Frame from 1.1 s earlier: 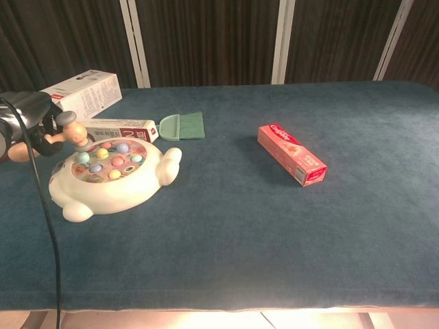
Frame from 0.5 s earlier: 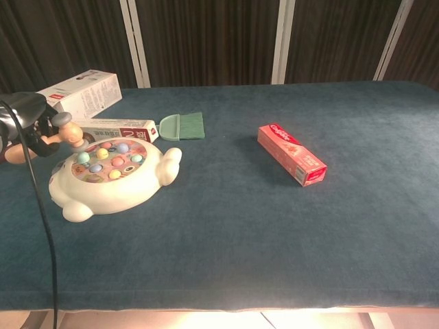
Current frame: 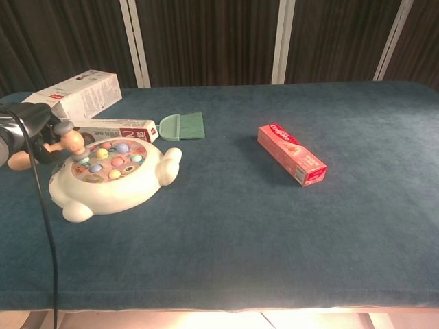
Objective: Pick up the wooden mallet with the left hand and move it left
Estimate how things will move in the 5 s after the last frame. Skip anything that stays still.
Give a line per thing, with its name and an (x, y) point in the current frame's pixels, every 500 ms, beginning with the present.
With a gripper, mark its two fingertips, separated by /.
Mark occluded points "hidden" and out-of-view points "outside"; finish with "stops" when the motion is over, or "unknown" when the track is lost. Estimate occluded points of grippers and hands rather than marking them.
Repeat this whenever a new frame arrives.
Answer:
peach toy mallet with gray ends: (54, 147) (65, 136) (80, 129) (82, 136) (82, 141) (41, 144) (8, 160) (7, 185) (6, 191) stops
left black gripper: (59, 156)/(58, 142) (71, 145)/(68, 132) (87, 138)/(83, 125) (88, 144)/(85, 131) (87, 149)/(84, 136) outside outside outside outside outside outside

